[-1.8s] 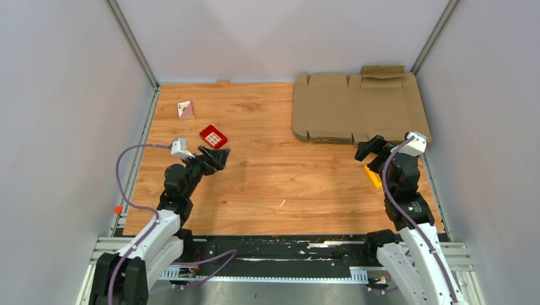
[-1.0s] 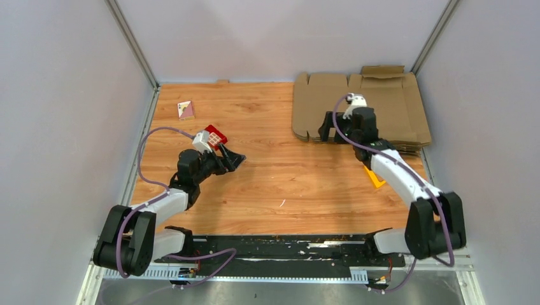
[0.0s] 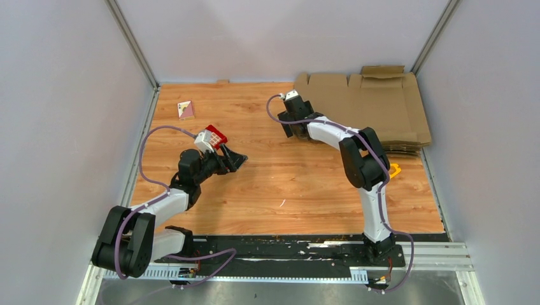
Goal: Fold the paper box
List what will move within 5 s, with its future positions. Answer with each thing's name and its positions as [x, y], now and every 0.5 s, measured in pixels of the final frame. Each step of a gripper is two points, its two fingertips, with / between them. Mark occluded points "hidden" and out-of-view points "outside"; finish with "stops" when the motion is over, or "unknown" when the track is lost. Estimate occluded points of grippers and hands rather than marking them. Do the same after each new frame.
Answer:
brown cardboard box blank: [359, 108] [359, 108] [361, 108] [364, 107] [366, 107] [367, 108] [357, 109] [346, 111] [340, 113] [335, 114] [332, 115]
robot's left gripper: [232, 158]/[246, 156] [232, 159]/[246, 157] [232, 159]/[246, 157] [232, 159]/[246, 157] [232, 159]/[246, 157] [232, 159]/[246, 157] [232, 159]/[246, 157] [225, 154]/[241, 152] [234, 164]/[248, 159] [250, 160]/[263, 152] [272, 153]/[281, 147]
robot's right gripper: [293, 129]/[311, 122] [296, 128]/[314, 122] [297, 126]/[319, 120] [298, 127]/[319, 123] [304, 129]/[320, 127] [315, 121]/[316, 121] [309, 118]/[310, 118] [269, 135]/[288, 124] [306, 142]/[330, 139] [316, 141]/[340, 149] [330, 139]/[353, 149]

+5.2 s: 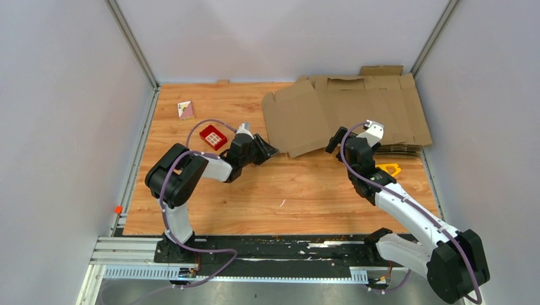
brown cardboard box blank: [332, 115] [332, 115] [320, 111] [296, 115] [252, 128] [247, 129] [240, 136] [239, 138] stops
robot's left gripper: [274, 153]/[278, 150] [272, 156]/[281, 147] [273, 145]/[273, 145] [226, 138]/[226, 138] [200, 156]/[200, 156] [199, 160]/[199, 160] [197, 154]/[197, 154] [189, 163]/[189, 163] stops
robot's right gripper: [332, 139]/[354, 149] [333, 139]/[355, 149] [333, 138]/[356, 147] [331, 139]/[354, 147] [327, 143]/[351, 149] [315, 141]/[338, 144] [308, 147]/[329, 148] [293, 158]/[314, 156] [294, 139]/[315, 138] [286, 135]/[302, 134] [284, 137]/[290, 137]

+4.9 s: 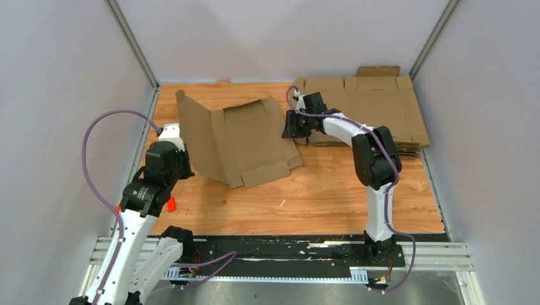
brown cardboard box blank: [239, 141] [237, 142] [236, 141] [237, 137] [247, 157] [263, 165] [275, 159] [278, 158] [279, 158] [278, 150] [274, 136]
robot's left gripper: [188, 161]/[188, 161] [188, 161]/[188, 161] [190, 161]/[190, 161] [188, 162]/[188, 162] [182, 164]/[202, 162] [196, 166]/[218, 163] [201, 174]/[222, 168] [207, 170]/[225, 164] [225, 160]/[225, 160] [223, 152]/[223, 152] [224, 149]/[224, 149]
robot's right gripper: [283, 136]/[291, 136] [279, 137]/[288, 138] [277, 137]/[286, 138] [282, 134]/[283, 134] [299, 142]/[300, 142] [324, 157]/[325, 157] [339, 159]/[340, 159] [339, 161]/[340, 161] [339, 162]/[340, 162] [336, 155]/[337, 155] [316, 152]/[325, 151]

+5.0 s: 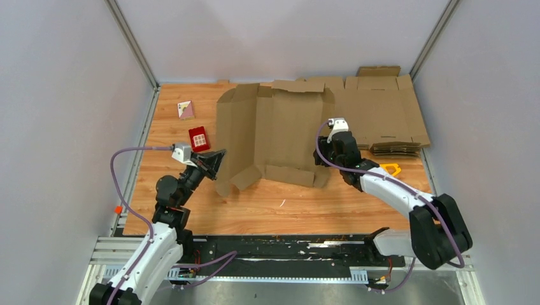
robot's right gripper: [314, 154]/[325, 153] [304, 166]/[325, 162] [296, 175]/[317, 166] [291, 184]/[311, 172] [290, 188]/[309, 173] [287, 187]/[306, 172] [291, 181]/[312, 166] [288, 191]/[306, 174] [286, 179]/[307, 165] [287, 152]/[289, 152] [288, 175]/[289, 174]

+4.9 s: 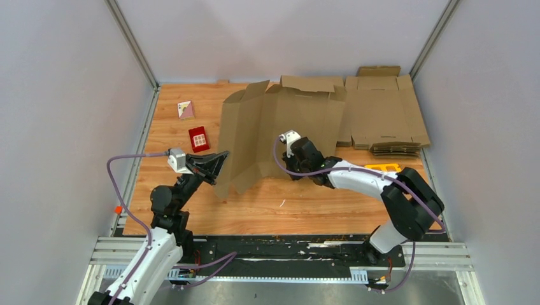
brown cardboard box blank: [279, 132] [283, 136] [283, 138] [283, 139] [288, 140] [295, 141] [304, 147] [300, 147] [297, 142] [295, 140] [294, 139]
robot's left gripper: [228, 151]/[228, 151] [228, 151]/[228, 151] [232, 155]/[232, 155] [238, 166]/[238, 166] [252, 178]/[252, 178] [255, 179]/[255, 179] [260, 185]/[260, 185] [250, 184]/[254, 187] [236, 158]/[253, 165] [236, 149]/[236, 149] [245, 153]/[245, 153]
robot's right gripper: [287, 171]/[288, 170] [288, 187]/[288, 186] [287, 185]/[288, 184] [291, 181]/[292, 180] [296, 177]/[296, 177] [301, 174]/[302, 174] stops

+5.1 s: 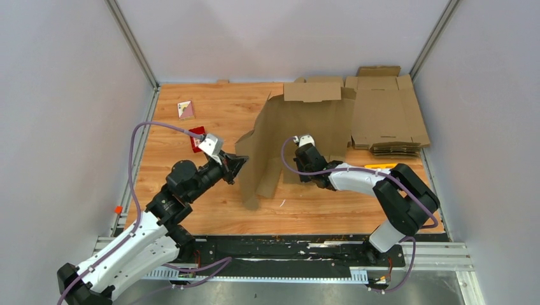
robot's left gripper: [248, 157]/[248, 157] [232, 161]/[248, 167] [249, 160]/[249, 160] [250, 164]/[250, 164] [256, 164]/[256, 164] [258, 164]/[258, 164] [253, 166]/[253, 166] [245, 164]/[245, 164] [242, 163]/[242, 163] stops
robot's right gripper: [302, 173]/[303, 172] [302, 173]/[303, 172] [302, 173]/[303, 172] [302, 173]/[303, 172] [302, 173]/[302, 173] [299, 177]/[300, 177] [300, 172]/[311, 168] [323, 157]/[348, 157] [339, 155]/[362, 162] [328, 154]/[348, 157] [314, 162]/[328, 159]

